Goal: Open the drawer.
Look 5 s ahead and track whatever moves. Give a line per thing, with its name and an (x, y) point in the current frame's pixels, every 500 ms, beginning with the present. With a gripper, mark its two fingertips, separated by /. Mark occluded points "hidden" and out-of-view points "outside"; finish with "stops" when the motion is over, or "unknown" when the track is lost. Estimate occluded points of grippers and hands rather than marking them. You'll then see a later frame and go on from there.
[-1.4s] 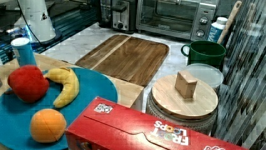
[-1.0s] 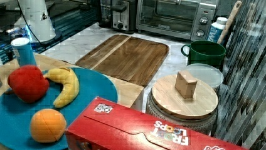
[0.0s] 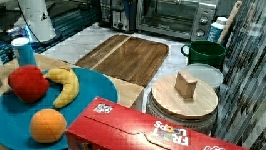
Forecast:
robot gripper: (128, 19)/(130, 12) (119, 37)/(130, 30) (110, 51)/(127, 44) (101, 60)/(118, 52) (91, 70)/(110, 61) (88, 72)/(107, 64) (87, 75)/(106, 68) (88, 79)/(107, 72) (89, 80)/(108, 74) (90, 79)/(110, 73) (99, 71)/(117, 66)

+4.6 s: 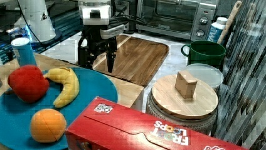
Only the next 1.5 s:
robot gripper: (90, 79)/(110, 73) (101, 69)/(118, 64) (112, 60)/(127, 55) (121, 53)/(133, 48)

